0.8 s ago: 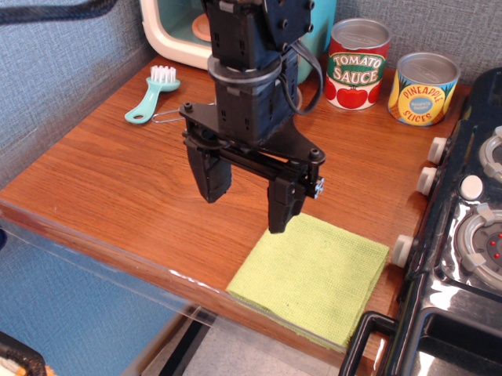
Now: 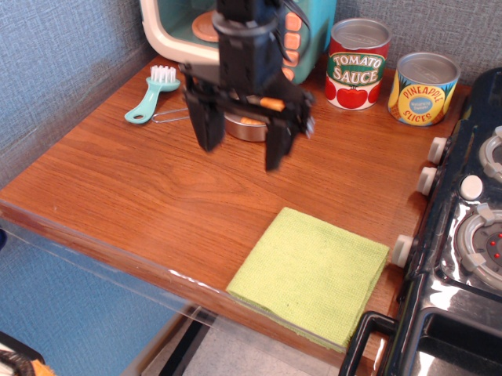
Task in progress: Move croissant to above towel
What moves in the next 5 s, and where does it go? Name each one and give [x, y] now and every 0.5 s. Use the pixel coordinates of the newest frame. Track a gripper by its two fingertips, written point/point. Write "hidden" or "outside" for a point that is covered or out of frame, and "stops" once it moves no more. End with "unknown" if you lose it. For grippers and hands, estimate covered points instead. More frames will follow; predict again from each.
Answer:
orange toy croissant: [267, 112] [267, 112] [267, 112] [267, 115] [272, 119] [271, 101] [296, 85] [333, 123] [349, 177] [343, 178] [343, 178]
small steel pan with wire handle: [255, 109] [255, 109] [255, 109] [260, 111] [269, 116] stops
black robot gripper: [209, 149]/[272, 169] [212, 93]/[267, 104] [239, 89]/[289, 95] [244, 113]/[293, 121] [255, 119]/[297, 128] [257, 98]/[297, 107] [284, 80]/[326, 90] [322, 118]/[364, 131] [337, 172]/[378, 189] [332, 163]/[383, 183] [289, 120]/[350, 138]

